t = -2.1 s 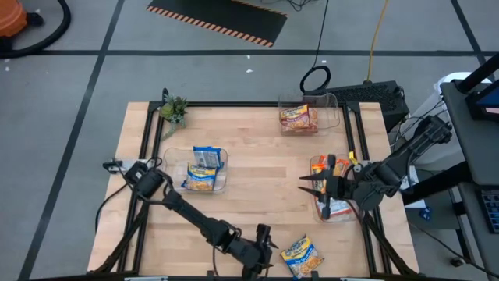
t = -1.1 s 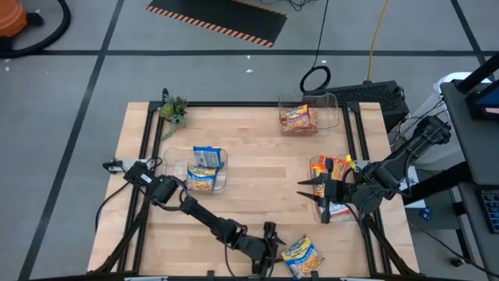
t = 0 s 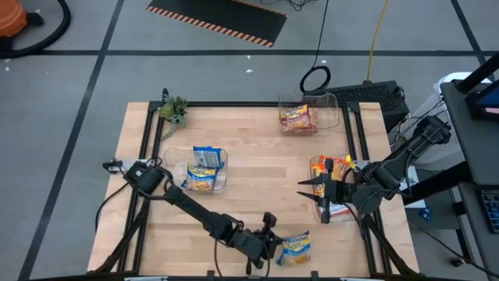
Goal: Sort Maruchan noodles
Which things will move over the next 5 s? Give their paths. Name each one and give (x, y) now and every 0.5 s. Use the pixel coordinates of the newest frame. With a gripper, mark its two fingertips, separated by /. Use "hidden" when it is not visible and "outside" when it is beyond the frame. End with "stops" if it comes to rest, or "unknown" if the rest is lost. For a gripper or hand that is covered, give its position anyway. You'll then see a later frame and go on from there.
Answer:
blue Maruchan noodle packet: (295, 249) (272, 221) (252, 194) (226, 180) (219, 179) (212, 178) (206, 176) (206, 178) (207, 178) (206, 176) (201, 170)
robot's left gripper: (284, 242)/(284, 242) (268, 217)/(268, 217) (245, 192)/(245, 193) (218, 176)/(218, 176) (202, 165)/(203, 165) (199, 164)/(199, 165) (199, 171)/(199, 172) (191, 163)/(193, 167) (197, 174)/(198, 179) (207, 194)/(206, 198) (193, 183)/(193, 187)

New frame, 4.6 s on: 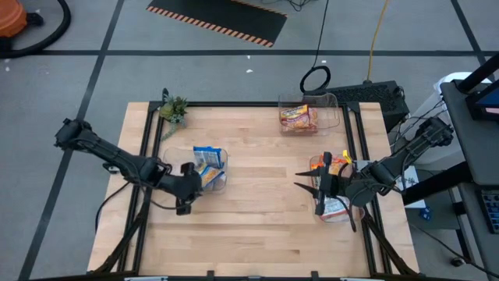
blue Maruchan noodle packet: (206, 176) (200, 169) (199, 169) (197, 168) (195, 167) hidden (197, 172) stops
robot's left gripper: (203, 191)/(203, 196) (193, 182)/(193, 187) (195, 180)/(196, 185) (182, 173)/(183, 177) (199, 175)/(200, 180) (210, 175)/(211, 179) (223, 168)/(224, 172) (213, 167)/(213, 168) (202, 172)/(202, 172) (194, 171)/(194, 171) (190, 171)/(190, 172)
robot's right gripper: (295, 182)/(296, 174) (295, 182)/(296, 175) (295, 182)/(296, 175) (295, 185)/(296, 178) (295, 185)/(296, 178) (295, 185)/(296, 178) (295, 185)/(296, 178) (295, 181)/(296, 178) (296, 182)/(296, 181) (302, 183)/(302, 183) (312, 186)/(312, 186)

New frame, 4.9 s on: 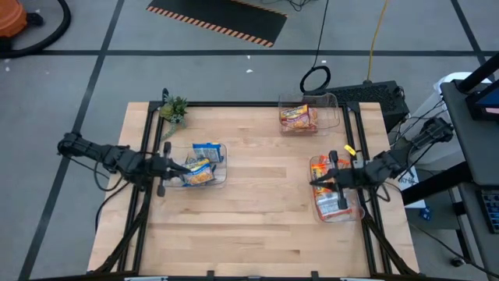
robot's left gripper: (191, 172)/(191, 172) (192, 178)/(192, 178) (194, 180)/(194, 180) (194, 180)/(194, 180) (194, 180)/(194, 180) (194, 180)/(194, 180) (194, 181)/(194, 181) (194, 181)/(194, 181) (195, 181)/(195, 181) (197, 177)/(197, 177) (196, 171)/(196, 171)
robot's right gripper: (310, 184)/(310, 184) (311, 184)/(311, 184) (315, 190)/(315, 190) (315, 187)/(315, 187) (316, 185)/(316, 185) (316, 177)/(316, 177) (315, 174)/(315, 174) stops

